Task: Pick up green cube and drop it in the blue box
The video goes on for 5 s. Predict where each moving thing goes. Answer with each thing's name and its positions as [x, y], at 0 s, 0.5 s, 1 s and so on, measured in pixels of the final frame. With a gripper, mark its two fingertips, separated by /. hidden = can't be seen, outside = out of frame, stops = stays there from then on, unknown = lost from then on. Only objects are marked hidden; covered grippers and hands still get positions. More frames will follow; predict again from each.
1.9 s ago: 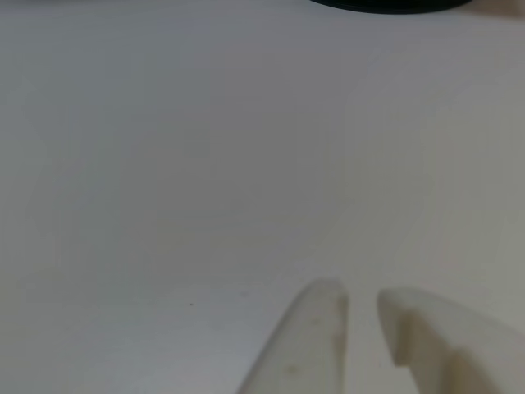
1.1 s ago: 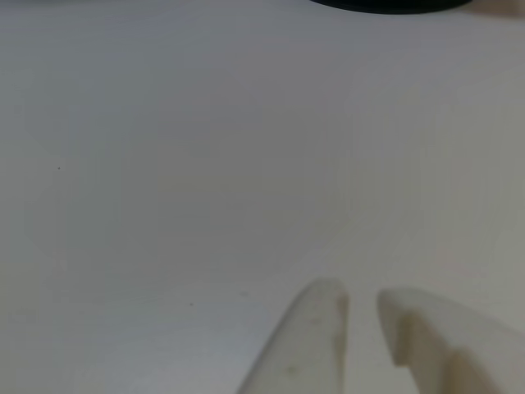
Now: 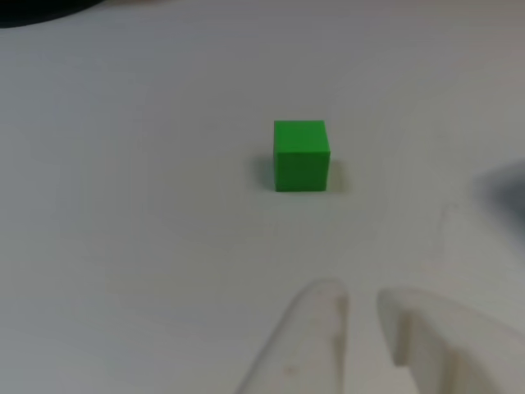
green cube: [301, 156] [299, 117] [293, 211] [287, 304] [285, 254] [294, 212] [365, 218] [368, 237] [419, 283] [479, 298] [507, 276]
white robot gripper: [333, 284]/[387, 294] [333, 284]/[387, 294] [333, 284]/[387, 294] [333, 284]/[387, 294] [333, 284]/[387, 294] [333, 284]/[428, 288] [333, 284]/[523, 295] [333, 284]/[523, 302] stops

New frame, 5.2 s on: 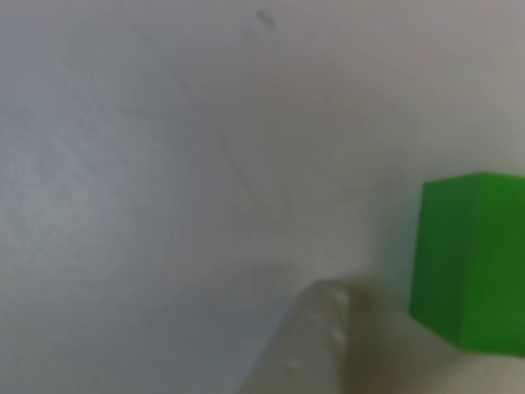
green cube: [515, 264] [517, 322] [522, 356] [507, 361] [483, 363] [451, 365] stops
white robot gripper: [333, 284]/[523, 304] [333, 284]/[523, 304] [333, 284]/[523, 297] [333, 284]/[523, 291] [333, 284]/[523, 290] stops

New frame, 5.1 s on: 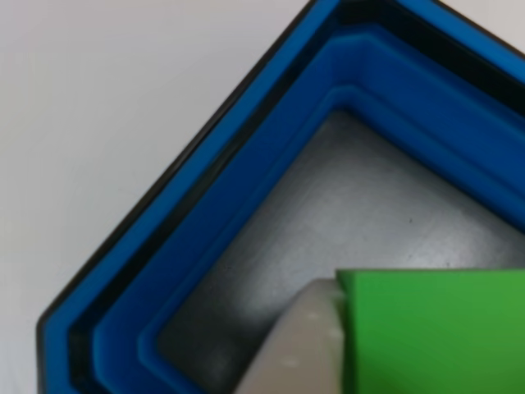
green cube: [451, 365] [451, 365] [451, 365] [426, 349] [316, 302] [298, 282] [301, 211] hidden hidden hidden hidden
white robot gripper: [333, 284]/[521, 287] [333, 284]/[521, 287] [333, 284]/[521, 287] [333, 284]/[523, 289] [333, 284]/[523, 295] [333, 284]/[523, 294] [333, 284]/[423, 292] [333, 284]/[395, 292] stops

